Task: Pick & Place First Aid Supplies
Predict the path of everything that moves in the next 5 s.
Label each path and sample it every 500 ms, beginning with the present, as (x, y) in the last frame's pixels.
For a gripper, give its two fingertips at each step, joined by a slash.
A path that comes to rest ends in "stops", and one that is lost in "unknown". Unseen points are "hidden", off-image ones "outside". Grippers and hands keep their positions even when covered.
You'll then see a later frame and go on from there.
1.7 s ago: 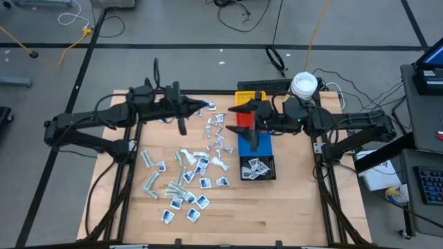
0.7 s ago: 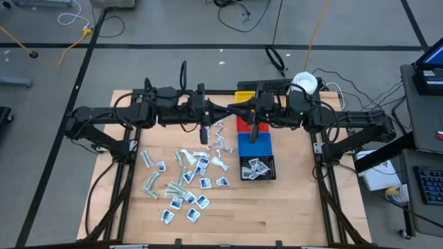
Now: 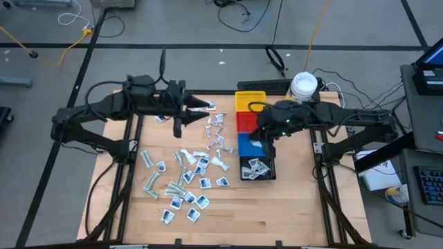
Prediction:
white and blue square packet: (256, 142) (254, 154) (251, 165) stops
robot's left gripper: (210, 104)/(210, 113) (210, 105)/(210, 113) (210, 104)/(210, 113) (210, 105)/(210, 113) (206, 108)/(207, 114) (180, 126)/(186, 127) (153, 113)/(161, 114) (145, 106)/(157, 106) (153, 109)/(164, 110) (156, 118)/(166, 118) (160, 118)/(163, 118)
robot's right gripper: (248, 138)/(248, 138) (263, 147)/(263, 147) (257, 163)/(257, 163) (257, 166)/(257, 164) (237, 165)/(238, 151) (227, 148)/(225, 132) (230, 146)/(228, 129) (234, 147)/(231, 129) stops

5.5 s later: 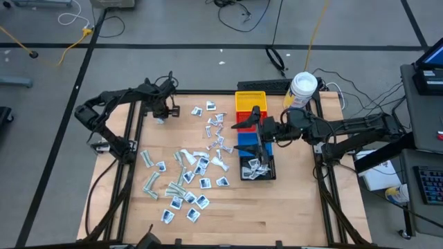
white and blue square packet: (159, 120) hidden hidden hidden (219, 112) (234, 117) (237, 121) (244, 137) (253, 158) (255, 167) (253, 168)
robot's left gripper: (164, 119)/(164, 119) (173, 105)/(173, 105) (172, 93)/(172, 93) (189, 103)/(189, 103) (216, 115)/(216, 115) (229, 120)/(229, 120) (230, 117)/(230, 117) (221, 110)/(217, 116) (217, 103)/(213, 110) stops
robot's right gripper: (234, 146)/(231, 128) (234, 146)/(231, 128) (234, 146)/(231, 128) (234, 124)/(235, 106) (239, 121)/(236, 104) (240, 123)/(236, 109) (238, 117)/(238, 117) (244, 137)/(244, 137) (259, 158)/(259, 158) (255, 165)/(255, 165) (255, 166)/(256, 164)

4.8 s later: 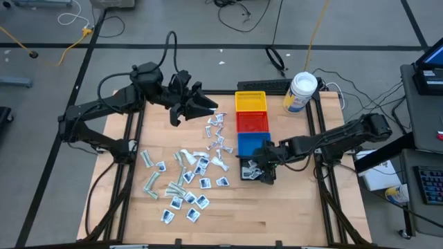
robot's left gripper: (218, 106)/(214, 112) (218, 106)/(214, 112) (218, 106)/(214, 112) (217, 103)/(217, 106) (184, 108)/(191, 108) (170, 121)/(178, 121) (182, 110)/(190, 111) (186, 99)/(193, 99) (186, 98)/(193, 99) (191, 107)/(197, 109) (194, 112)/(199, 114)
robot's right gripper: (256, 167)/(256, 166) (252, 169)/(253, 162) (232, 146)/(233, 137) (232, 119)/(233, 110) (232, 118)/(233, 109) (232, 118)/(233, 109) (232, 119)/(233, 109) (232, 121)/(232, 111) stops

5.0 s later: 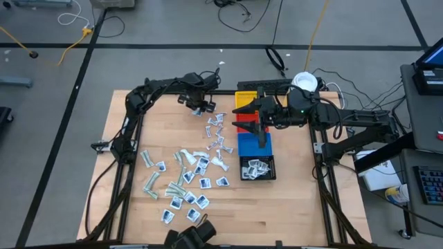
white and blue square packet: (197, 111) (197, 112) hidden hidden (225, 87) (226, 94) (229, 101) (230, 104) (242, 122) (252, 144) (253, 153)
robot's left gripper: (194, 112)/(199, 114) (197, 112)/(197, 112) (215, 84)/(215, 84) (221, 79)/(221, 79) (224, 82)/(224, 82) (225, 94)/(225, 94) (230, 101)/(230, 101) (229, 101)/(230, 102) (212, 115)/(213, 125) (204, 115)/(203, 126) (204, 116)/(203, 126)
robot's right gripper: (232, 123)/(232, 113) (232, 122)/(232, 111) (232, 122)/(232, 111) (232, 119)/(232, 109) (233, 108)/(236, 99) (230, 109)/(234, 99) (227, 112)/(230, 103) (228, 109)/(228, 109) (244, 124)/(244, 124) (255, 146)/(255, 146) (252, 163)/(252, 163)

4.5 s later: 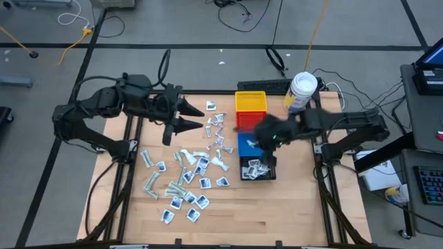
white and blue square packet: (252, 144) (253, 153) (254, 162) (254, 168) stops
robot's left gripper: (204, 115)/(203, 126) (204, 116)/(203, 126) (204, 117)/(202, 127) (204, 116)/(203, 127) (209, 115)/(209, 125) (206, 80)/(213, 83) (183, 80)/(190, 78) (175, 98)/(183, 98) (198, 100)/(202, 100) (204, 96)/(207, 95) (208, 104)/(211, 103)
robot's right gripper: (255, 146)/(255, 146) (252, 163)/(252, 163) (253, 172)/(253, 169) (239, 162)/(239, 151) (233, 131)/(233, 117) (233, 128)/(233, 115) (233, 128)/(233, 114) (233, 128)/(233, 114) (235, 129)/(235, 114) (240, 131)/(238, 115) (240, 131)/(238, 116)

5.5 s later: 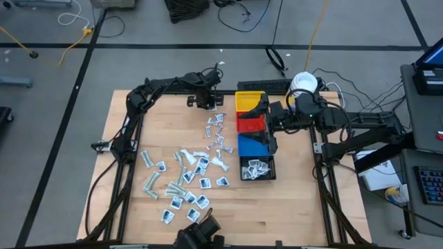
white and blue square packet: (211, 106) (212, 107) (211, 107) (210, 107) (209, 107) (210, 107) (210, 107) (210, 99) (211, 80) (218, 81) (229, 99)
robot's left gripper: (208, 111)/(211, 111) (207, 112)/(207, 112) (216, 92)/(216, 93) (214, 92)/(213, 101) (210, 96)/(209, 105) (210, 102)/(209, 111) (209, 110)/(208, 111) (208, 101)/(208, 102) (210, 81)/(210, 81) (215, 73)/(215, 74) (227, 97)/(227, 98)
robot's right gripper: (240, 134)/(238, 118) (241, 136)/(238, 121) (241, 136)/(238, 120) (241, 134)/(238, 119) (241, 136)/(238, 121) (238, 134)/(236, 119) (238, 134)/(236, 118) (238, 134)/(236, 118) (238, 134)/(236, 119) (237, 130)/(236, 115) (238, 109)/(242, 96)

